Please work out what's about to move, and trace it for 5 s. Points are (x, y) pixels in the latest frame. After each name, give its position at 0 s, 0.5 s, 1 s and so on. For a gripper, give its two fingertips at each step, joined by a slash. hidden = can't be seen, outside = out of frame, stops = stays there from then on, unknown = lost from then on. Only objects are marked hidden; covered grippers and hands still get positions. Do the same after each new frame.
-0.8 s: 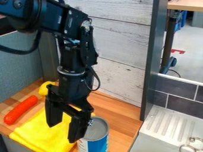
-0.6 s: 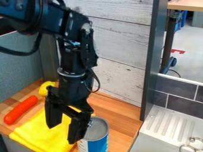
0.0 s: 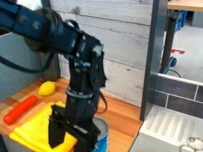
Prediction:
blue-labeled tin can: (93, 140) (96, 136) (101, 127) (110, 110) (112, 104) (112, 102) (113, 101) stops
black robot gripper: (56, 146)/(80, 151) (66, 148)/(88, 151) (77, 140)/(97, 145) (89, 120)/(107, 128) (92, 110)/(109, 117) (91, 108)/(108, 114) (94, 104)/(110, 111) (88, 101)/(105, 109) (74, 102)/(93, 111) (60, 105)/(81, 116) (52, 106)/(74, 118)

